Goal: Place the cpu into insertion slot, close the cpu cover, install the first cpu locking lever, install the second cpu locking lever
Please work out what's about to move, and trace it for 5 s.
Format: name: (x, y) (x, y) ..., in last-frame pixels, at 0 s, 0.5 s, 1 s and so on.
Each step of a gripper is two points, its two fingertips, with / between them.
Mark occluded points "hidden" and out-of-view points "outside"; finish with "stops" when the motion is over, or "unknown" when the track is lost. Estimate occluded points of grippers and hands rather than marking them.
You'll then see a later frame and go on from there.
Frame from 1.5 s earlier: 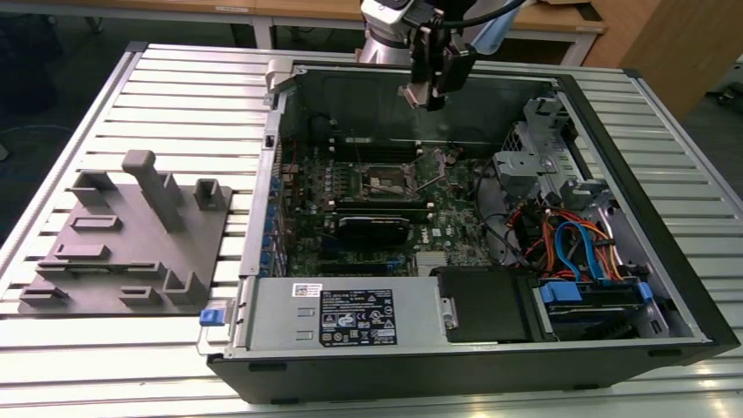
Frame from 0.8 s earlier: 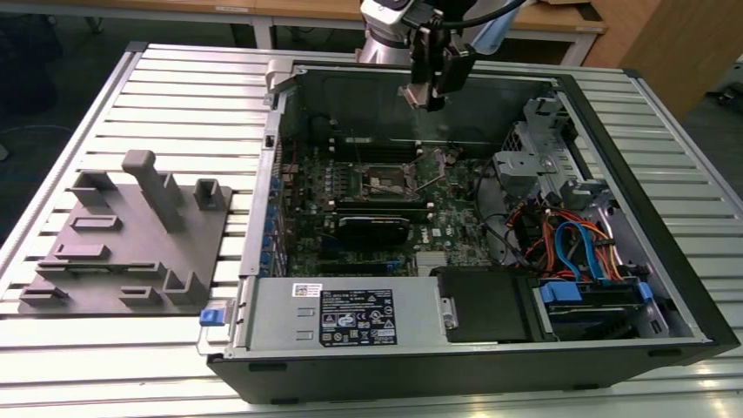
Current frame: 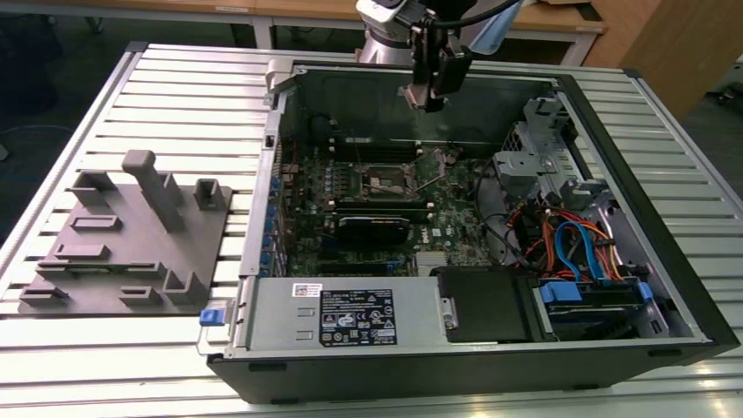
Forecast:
silver cpu chip: (419, 96) (419, 98) (419, 98) (419, 98) (418, 100) (416, 106) (413, 111) (411, 116) stops
gripper: (429, 121)/(418, 99) (428, 122)/(420, 100) (428, 123)/(420, 100) (428, 123)/(420, 100) (427, 126)/(419, 103) (421, 131)/(414, 108) (417, 136)/(411, 114) (416, 142)/(411, 119) stops

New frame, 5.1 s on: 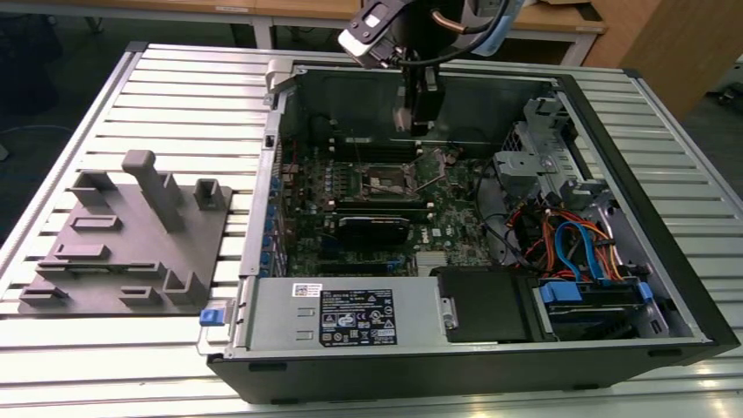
silver cpu chip: (411, 120) (409, 124) (406, 128) (404, 131) (401, 135) (399, 140) (397, 145) (394, 151) (392, 154) (391, 156) (389, 160)
gripper: (415, 145)/(410, 122) (414, 150)/(408, 127) (411, 154)/(406, 131) (409, 156)/(404, 134) (405, 160)/(401, 138) (402, 164)/(398, 142) (400, 169)/(396, 147) (398, 173)/(394, 151) (395, 177)/(391, 155) (393, 179)/(390, 158) (393, 183)/(389, 162)

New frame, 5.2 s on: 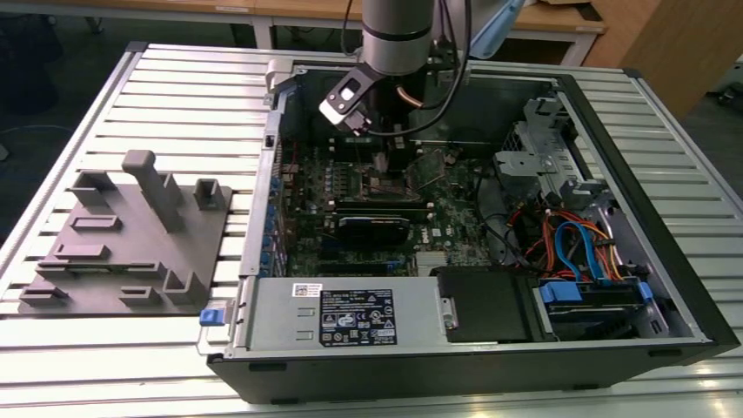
silver cpu chip: (389, 161) (389, 166) (389, 169) (389, 171) (389, 172) stops

